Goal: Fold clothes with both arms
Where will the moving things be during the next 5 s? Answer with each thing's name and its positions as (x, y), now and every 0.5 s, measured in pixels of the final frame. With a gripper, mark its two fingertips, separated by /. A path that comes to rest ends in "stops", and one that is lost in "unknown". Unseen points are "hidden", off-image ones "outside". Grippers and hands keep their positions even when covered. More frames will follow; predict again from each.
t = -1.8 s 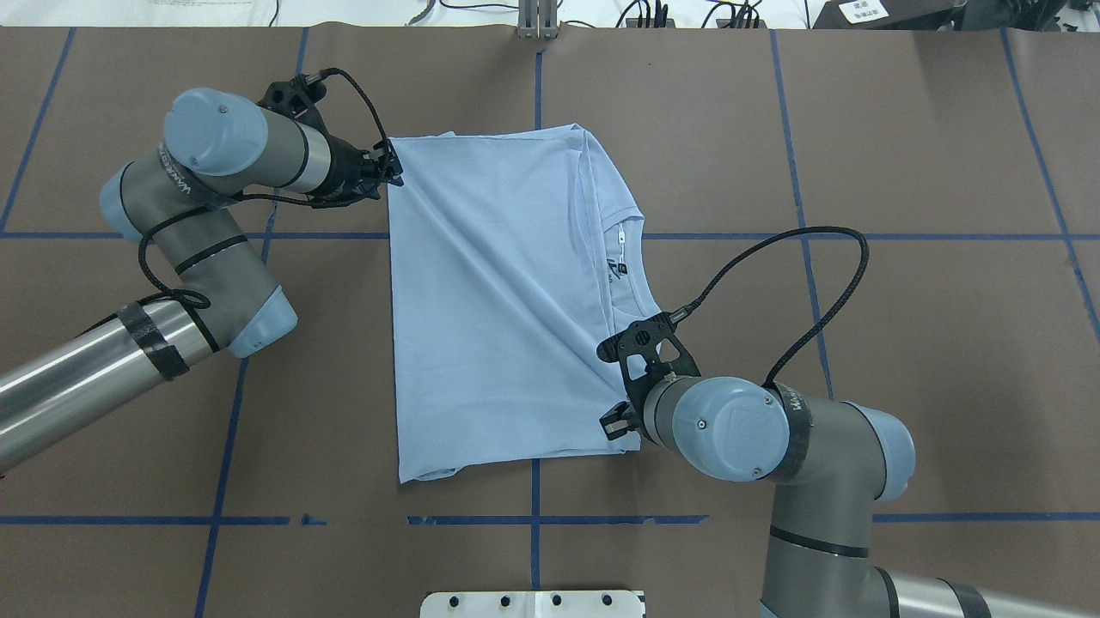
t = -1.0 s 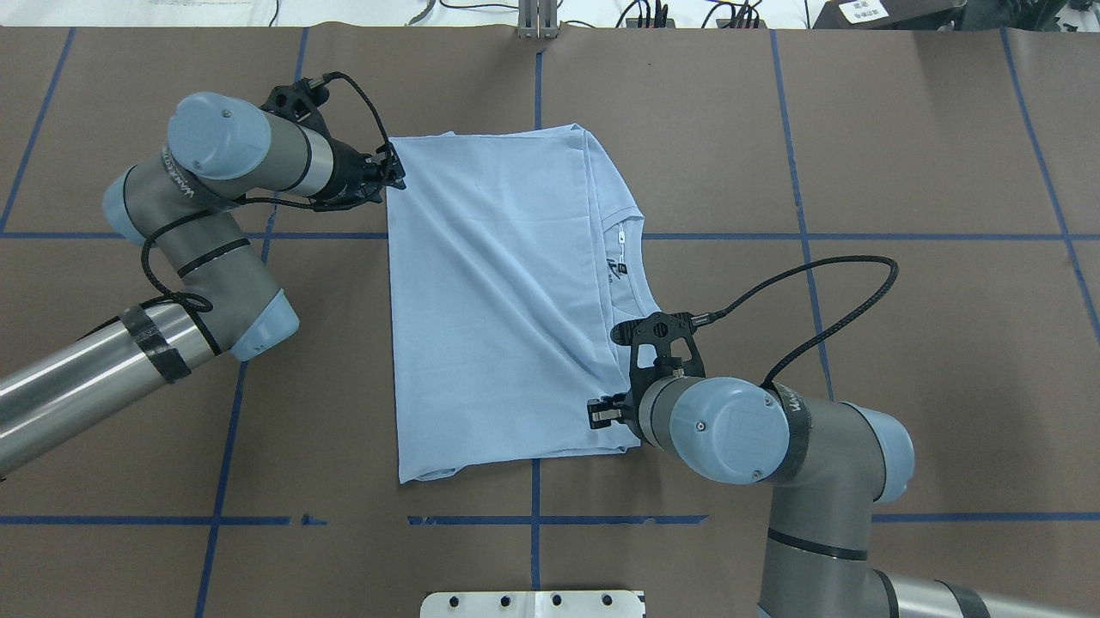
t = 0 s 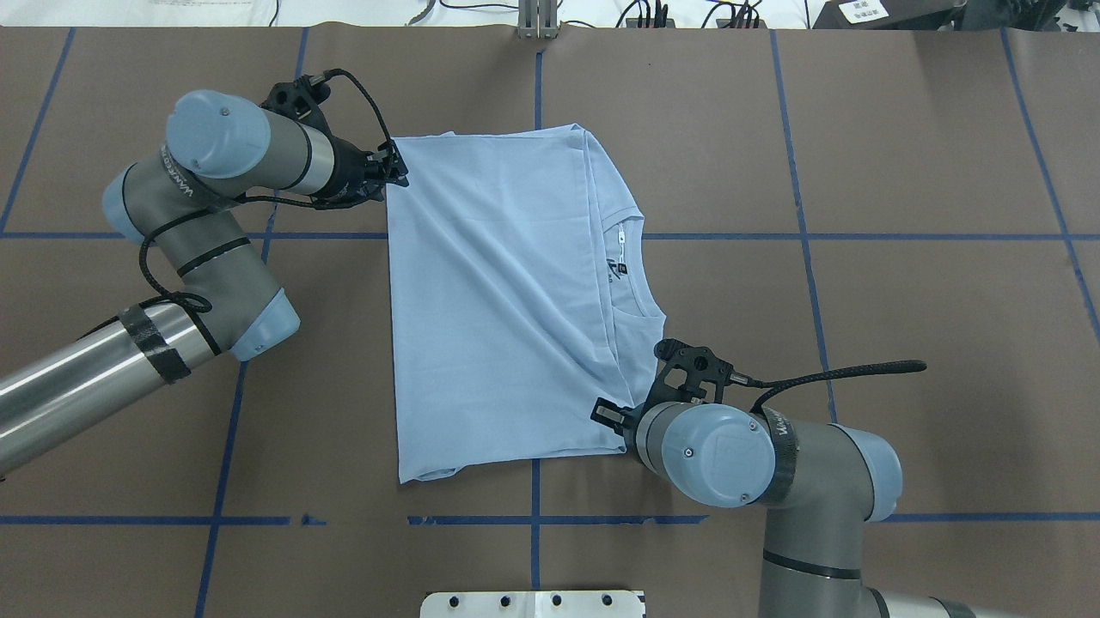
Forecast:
robot's left gripper: (383, 195)/(406, 182) (383, 195)/(407, 181) (384, 195)/(407, 181) (383, 194)/(406, 180) (384, 193)/(408, 179) (385, 192)/(409, 178) (379, 196)/(402, 183) (386, 214)/(410, 198) (402, 352)/(430, 328) (393, 482)/(423, 452) (400, 509)/(430, 479)
robot's right gripper: (610, 417)/(651, 435) (611, 418)/(651, 436) (615, 421)/(645, 434) (618, 422)/(644, 433) (620, 422)/(645, 433) (619, 422)/(639, 431) (622, 422)/(626, 424) (624, 423)/(627, 425) (632, 435)/(636, 437) stops

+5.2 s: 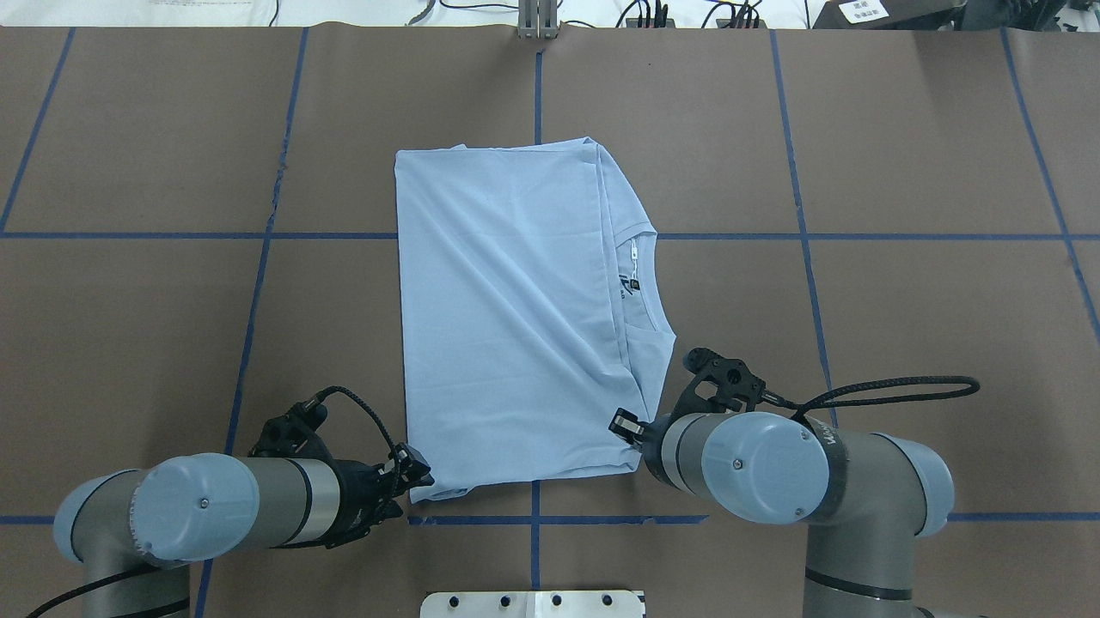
light blue T-shirt: (522, 316) (522, 316) (522, 316) (522, 316) (527, 319) (538, 336) (554, 369) (560, 384) (562, 388) (559, 349) (560, 321)
robot's left gripper: (402, 508)/(431, 479) (405, 510)/(434, 483) (414, 511)/(438, 488) (426, 501)/(429, 498) (431, 496)/(432, 496) (436, 500)/(437, 500) (442, 519)/(443, 518) (445, 543)/(446, 542) (443, 533)/(443, 532) (437, 429)/(438, 428) (431, 312)/(432, 312)
robot's right gripper: (638, 441)/(641, 443) (638, 441)/(642, 443) (638, 441)/(642, 443) (638, 441)/(642, 442) (641, 441)/(644, 443) (657, 453)/(660, 455) (676, 507)/(680, 510) (674, 542)/(678, 544) (672, 523)/(675, 525) (670, 424)/(673, 427) (648, 304)/(651, 307)

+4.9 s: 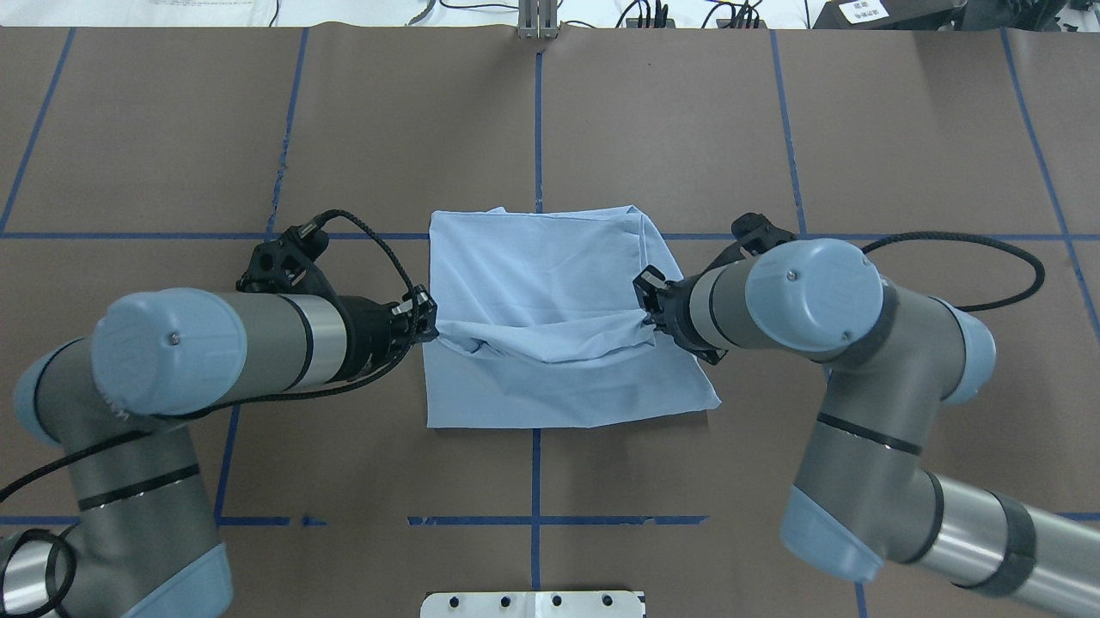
light blue T-shirt: (560, 323) (558, 313) (556, 303) (553, 294) stops
robot's left gripper: (432, 326)/(433, 326) (425, 241)/(425, 241) (405, 191)/(412, 187) (370, 159)/(396, 146) (233, 133)/(262, 131) (15, 108)/(49, 117) outside outside outside stops
robot's right gripper: (650, 317)/(653, 320) (630, 243)/(632, 246) (625, 198)/(637, 207) (655, 137)/(704, 165) (787, 126)/(843, 142) (959, 122)/(1020, 120) (1022, 163)/(1083, 157) (1030, 170)/(1092, 165) (1049, 177)/outside (1065, 194)/outside (1068, 200)/outside

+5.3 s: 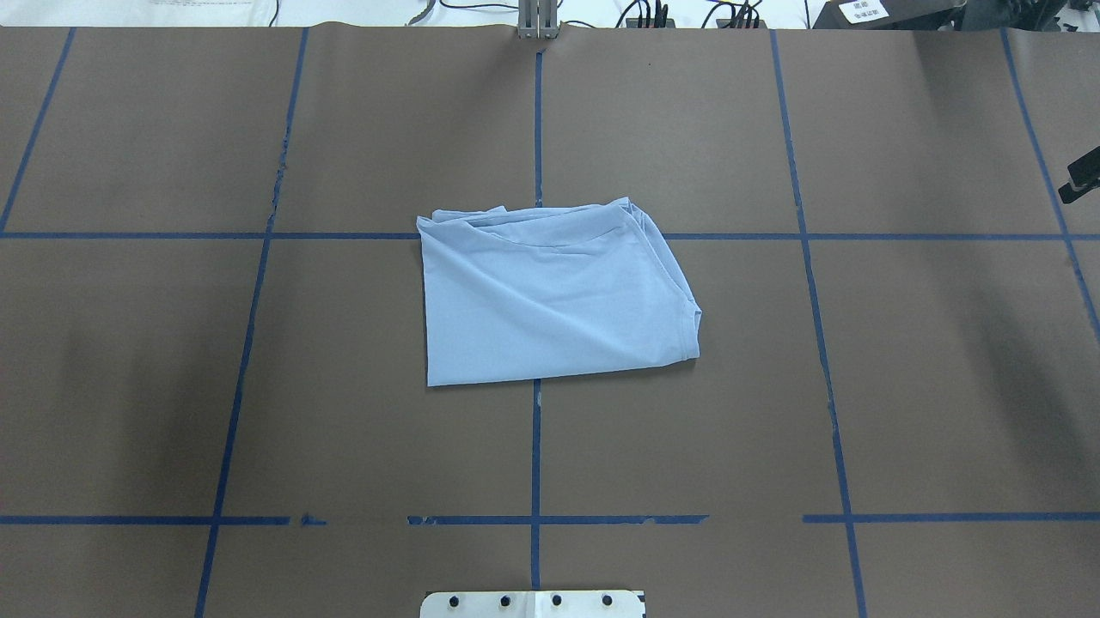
robot's right gripper: (1066, 198)/outside (1066, 197)/outside (1086, 198)/outside (1098, 201)/outside outside outside (1098, 190)/outside (1098, 190)/outside outside outside outside

